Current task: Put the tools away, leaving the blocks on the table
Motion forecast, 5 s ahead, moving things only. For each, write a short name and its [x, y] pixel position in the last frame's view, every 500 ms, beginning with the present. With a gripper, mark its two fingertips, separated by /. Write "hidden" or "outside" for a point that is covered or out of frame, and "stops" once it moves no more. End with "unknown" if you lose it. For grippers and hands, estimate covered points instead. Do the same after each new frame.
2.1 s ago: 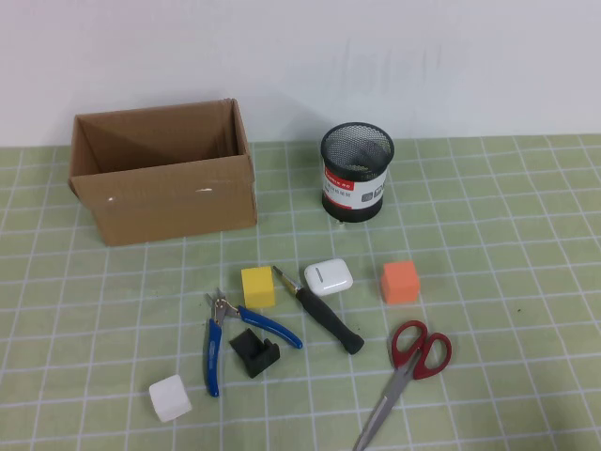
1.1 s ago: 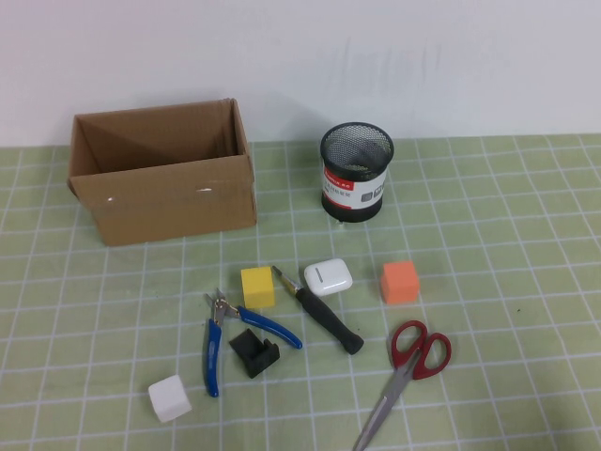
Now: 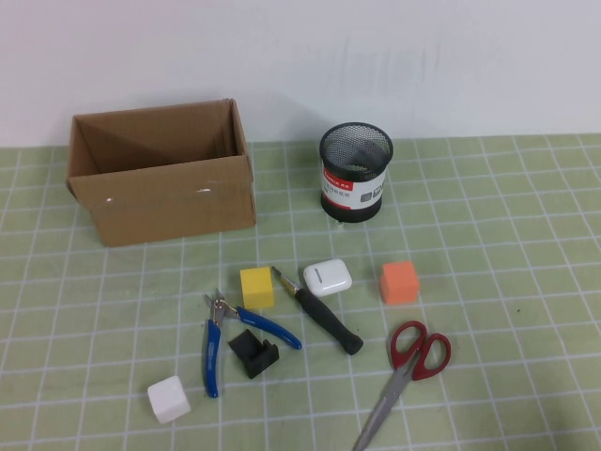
blue-handled pliers: [239, 335] [239, 335] [239, 335] [239, 335] [239, 335] [237, 339] [232, 328] [196, 237] [121, 86] [115, 86] [123, 121]
robot's left gripper: outside outside [169, 395]/[169, 395] [227, 392]/[240, 397] [212, 394]/[246, 402] [224, 389]/[248, 397] [233, 397]/[241, 400] [189, 285]/[196, 290] [147, 61]/[148, 71] [162, 84]/[160, 92] [171, 126]/[169, 134]

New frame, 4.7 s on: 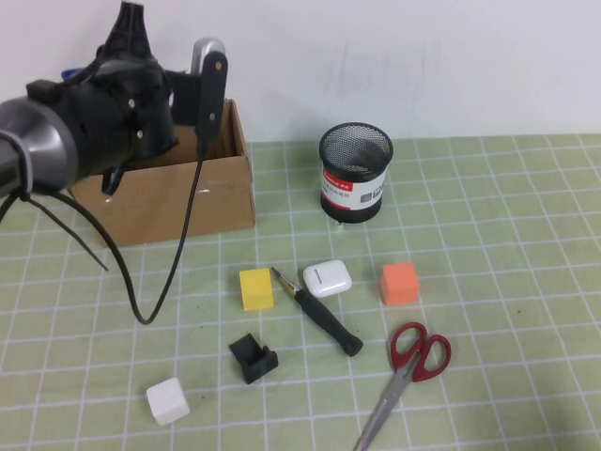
blue-handled pliers: [116, 101] [127, 134] [142, 150] [148, 156] stops
robot's left gripper: [164, 100]/[163, 109] [177, 130]/[175, 139] [181, 111]/[177, 135] [97, 87]/[103, 95] [15, 252]/[16, 252] outside outside outside outside stops

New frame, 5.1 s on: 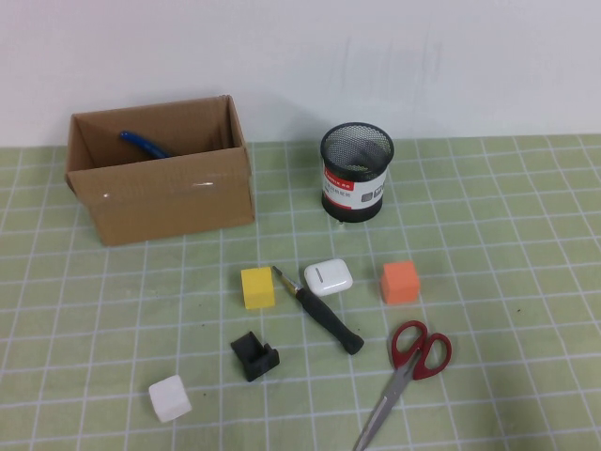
black-handled screwdriver: [321, 313] [321, 313] [321, 313] [321, 313] [322, 313] [324, 314] [326, 315] [372, 117] [372, 82] [361, 100] [356, 119]
robot's right gripper: outside outside outside [412, 289]/[422, 283] [326, 306]/[354, 285] [305, 310]/[331, 290] [318, 295]/[319, 294] [362, 96]/[362, 96] [380, 27]/[381, 27] [355, 88]/[363, 86] [347, 104]/[371, 98]

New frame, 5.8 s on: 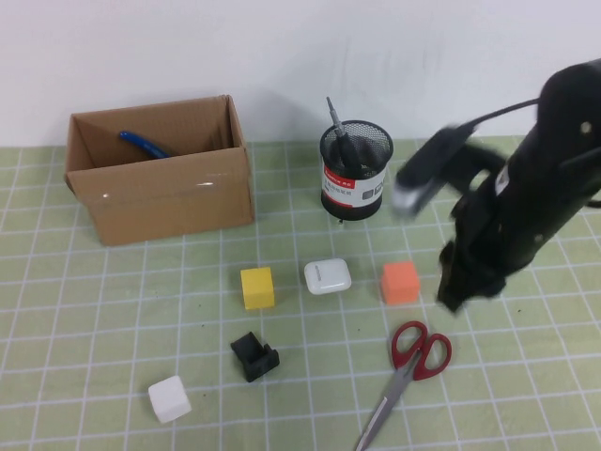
red-handled scissors: [405, 376] [405, 376] [405, 376] [405, 377] [408, 382] [411, 386] [404, 331] [252, 144] [164, 88] [158, 115] hidden
robot's right gripper: [483, 316]/[489, 300] [394, 405]/[383, 366] [410, 440]/[387, 402] [412, 428]/[385, 394] [416, 429]/[401, 410] [415, 428]/[409, 422] [404, 385]/[404, 385] [245, 105]/[245, 105] [144, 34]/[144, 33] [151, 102]/[153, 96] [152, 98]/[156, 80]

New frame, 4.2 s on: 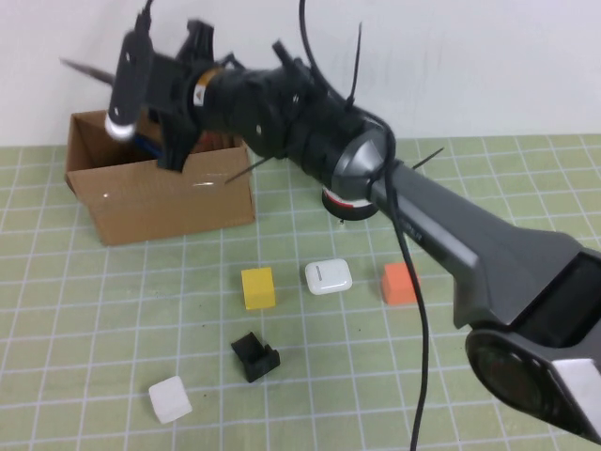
red-handled scissors: [155, 108] [160, 120] hidden hidden hidden hidden hidden hidden hidden hidden hidden
robot's right gripper: [148, 88]/[150, 81] [152, 105]/[155, 96] [150, 98]/[157, 68] [218, 37]/[219, 36] outside outside outside outside outside stops

